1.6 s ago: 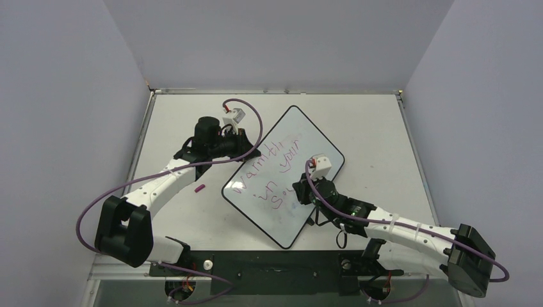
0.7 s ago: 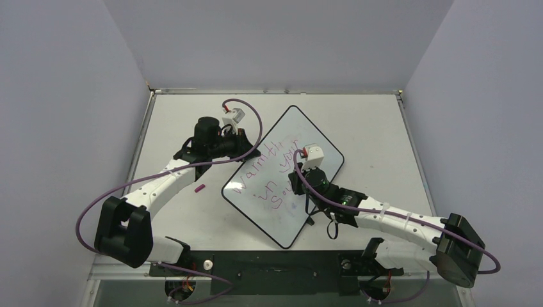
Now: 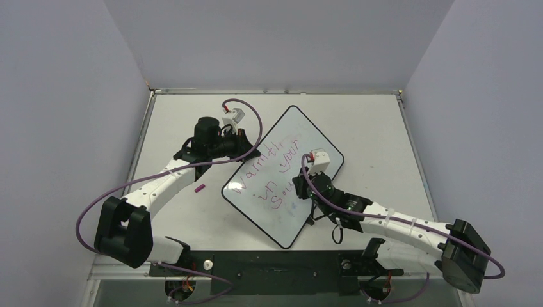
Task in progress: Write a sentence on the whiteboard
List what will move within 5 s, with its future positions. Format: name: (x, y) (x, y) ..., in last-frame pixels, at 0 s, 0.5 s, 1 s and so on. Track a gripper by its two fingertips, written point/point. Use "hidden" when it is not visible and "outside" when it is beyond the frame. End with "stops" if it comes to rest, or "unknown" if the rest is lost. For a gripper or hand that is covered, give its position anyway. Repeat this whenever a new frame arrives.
robot's right gripper: (294, 179)/(296, 178) (297, 180)/(299, 180) (296, 173)/(298, 172) (293, 165)/(296, 164) (291, 162)/(293, 162) (291, 162)/(293, 162) (296, 168)/(298, 168) (299, 172)/(301, 172) (302, 174)/(304, 174) (305, 175)/(308, 175) (306, 167)/(308, 167)

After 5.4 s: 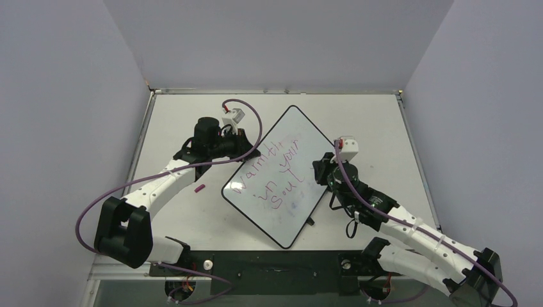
robot's left gripper: (257, 151)/(259, 152) (257, 151)/(260, 152) (253, 146)/(260, 149) (235, 141)/(246, 142) (196, 160)/(209, 158) (188, 184)/(200, 180) (202, 186)/(207, 183) (201, 184)/(206, 181) (193, 172)/(202, 168) (181, 180)/(192, 172) (188, 184)/(198, 175)

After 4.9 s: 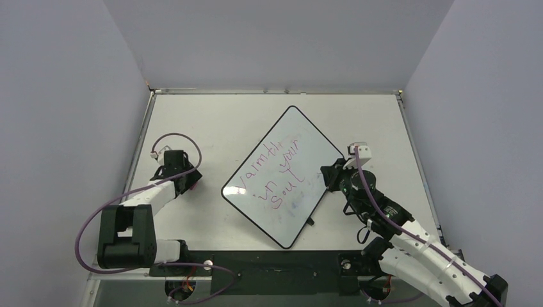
magenta marker cap: (193, 185) (198, 187) (198, 187) (198, 187) (199, 185) (199, 184) hidden (194, 153) (207, 144) (225, 131) (245, 132)
white marker pen: hidden hidden hidden hidden hidden hidden hidden (325, 160) (315, 157) (302, 152) (295, 146)
robot's left gripper: (188, 184)/(198, 176) (194, 185)/(202, 176) (194, 185)/(203, 179) (190, 184)/(199, 179) (194, 182)/(197, 181) (196, 180)/(198, 179) (188, 165)/(190, 164) (187, 154)/(189, 153) (197, 134)/(197, 132) (221, 127)/(221, 125) (244, 128)/(244, 126)
robot's right gripper: (323, 167)/(325, 167) (325, 168)/(327, 168) (324, 169)/(327, 169) (325, 169)/(327, 169) (326, 169)/(328, 169) (325, 169)/(328, 168) (324, 167)/(326, 167) (320, 157)/(322, 157) (312, 142)/(314, 142) (297, 141)/(298, 141) (288, 138)/(290, 137)

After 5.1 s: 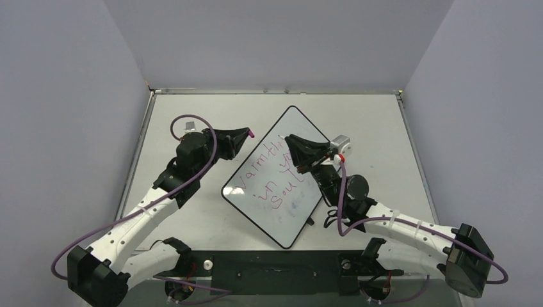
magenta marker cap: (250, 133) (259, 137) (259, 136) (258, 136) (258, 136) (256, 135) (255, 134) (252, 132) (248, 124) (246, 112) (247, 108)
white marker pen: (294, 144) (285, 142) (280, 145) (276, 146) (274, 146) (271, 146) (267, 145) (262, 143) (259, 133) (262, 117) (264, 111)
robot's left gripper: (248, 131)/(247, 129) (256, 135)/(256, 133) (256, 135)/(255, 132) (255, 134)/(255, 132) (254, 135)/(253, 132) (254, 136)/(254, 134) (253, 136)/(252, 133) (250, 134)/(250, 131) (245, 127)/(245, 124) (259, 127)/(258, 126) (257, 127)/(256, 125)
robot's right gripper: (287, 136)/(289, 135) (275, 134)/(278, 132) (268, 139)/(270, 137) (265, 138)/(267, 136) (263, 136)/(265, 135) (260, 138)/(262, 137) (256, 135)/(258, 134) (251, 132)/(253, 130) (247, 124)/(249, 123) (255, 106)/(257, 106) (253, 104)/(255, 104)

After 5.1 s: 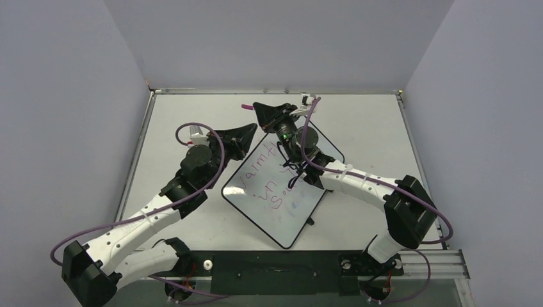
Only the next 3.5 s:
magenta marker cap: (247, 107) (295, 115) (340, 128) hidden (340, 211) (335, 212) (332, 212) (330, 211)
white marker pen: (264, 110) (309, 119) (350, 132) hidden (342, 199) (337, 200) stops
robot's left gripper: (255, 126)/(255, 123) (238, 123)/(237, 114) (197, 130)/(206, 121) (191, 139)/(205, 132) (190, 142)/(204, 136) (190, 142)/(204, 137) stops
robot's right gripper: (256, 103)/(257, 103) (297, 94)/(298, 94) (356, 136)/(359, 137) (343, 189)/(346, 190) (341, 201)/(345, 202) (338, 197)/(354, 203) (350, 159)/(373, 171) (355, 154)/(379, 166)

